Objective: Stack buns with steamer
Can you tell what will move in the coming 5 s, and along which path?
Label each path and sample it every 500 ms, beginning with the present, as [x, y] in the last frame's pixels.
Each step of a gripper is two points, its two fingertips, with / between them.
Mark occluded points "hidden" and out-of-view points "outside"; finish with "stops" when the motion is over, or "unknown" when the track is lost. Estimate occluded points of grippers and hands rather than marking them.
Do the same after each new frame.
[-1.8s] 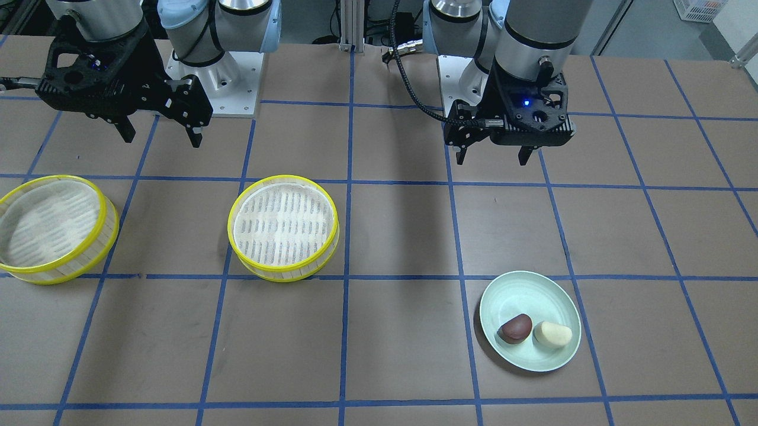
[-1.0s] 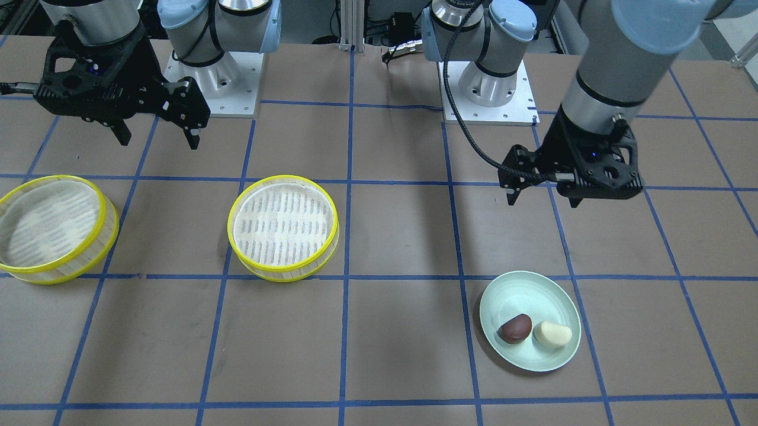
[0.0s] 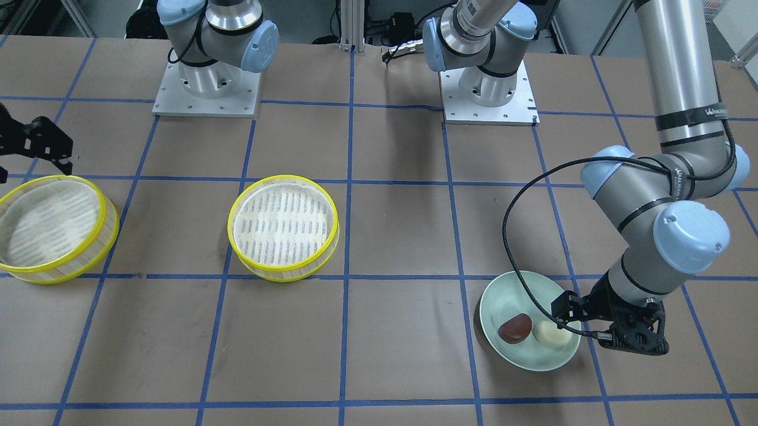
yellow-rimmed steamer tier: [55, 228] [55, 228] [55, 228] [54, 227] [52, 223] [50, 211] [47, 196] [55, 184] [70, 175] [86, 166] [100, 169]
white bun: [553, 335] [553, 335] [553, 335] [552, 335] [550, 336] [547, 334] [545, 331] [498, 307] [414, 266] [330, 224] hidden
robot's left gripper: [607, 332]/[558, 325] [596, 339]/[551, 334] [588, 336]/[544, 332] [575, 335]/[532, 330] [569, 332]/[531, 329] [554, 333]/[543, 332] [555, 331]/[549, 331] [504, 295]/[498, 295] [378, 225]/[374, 225] [319, 201]/[315, 201] [309, 208]/[294, 208]
robot's right gripper: [70, 171]/[11, 179] [5, 215]/outside outside [6, 235]/outside [2, 237]/outside outside outside outside [12, 165]/[6, 165] [16, 164]/[11, 164] [25, 167]/[20, 167]

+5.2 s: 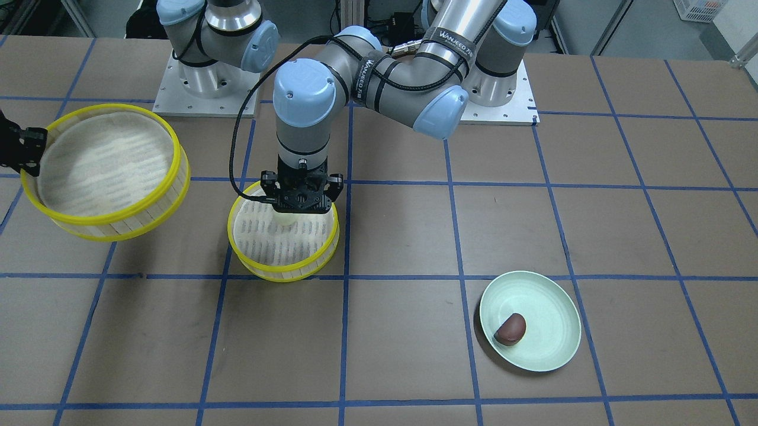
yellow-rimmed steamer tier: [105, 172] [170, 186] [235, 201] [272, 209] stops
brown bun: [510, 329] [510, 329] [510, 329] [510, 329] [510, 329] [510, 329] [511, 329] [511, 328] [512, 328] [506, 321] [500, 313]
robot's left gripper: [312, 208]/[290, 207] [350, 215]/[302, 216] [466, 235]/[417, 235] [534, 267]/[488, 262] [540, 303]/[500, 298] [536, 317]/[510, 313] [523, 321]/[519, 320] [539, 327]/[503, 322] [532, 327]/[489, 320] [525, 328]/[493, 323] [517, 325]/[509, 324]
robot's right gripper: [39, 171]/[34, 171] [107, 179]/[102, 179] [190, 186]/[186, 186] [221, 205]/[217, 205] [225, 206]/[221, 206] [225, 206]/[221, 206] [224, 210]/[208, 209] [220, 167]/[163, 164] [205, 100]/[137, 98] [200, 109]/[130, 108] [203, 113]/[133, 112]

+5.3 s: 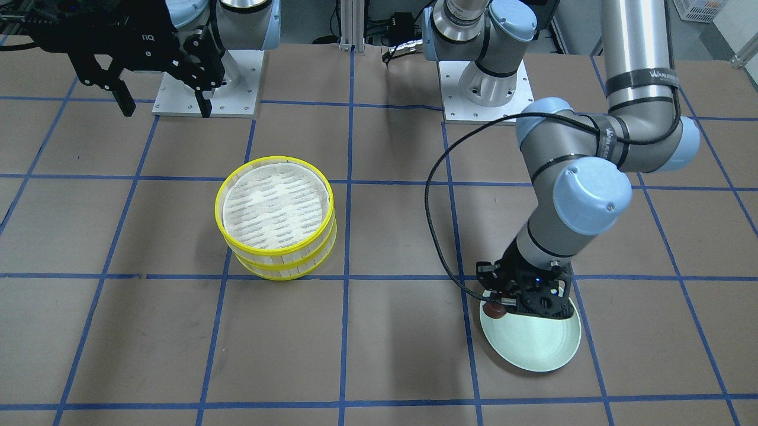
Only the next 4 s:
brown bun: [496, 308] [413, 255] [331, 203] [311, 206] stops
robot's left gripper: [501, 297]/[494, 296] [409, 235]/[404, 235] [327, 188]/[322, 188] [306, 190]/[298, 189] [335, 200]/[290, 197] [414, 210]/[363, 207] [521, 194]/[462, 191] [548, 173]/[487, 171] [556, 179]/[496, 177]

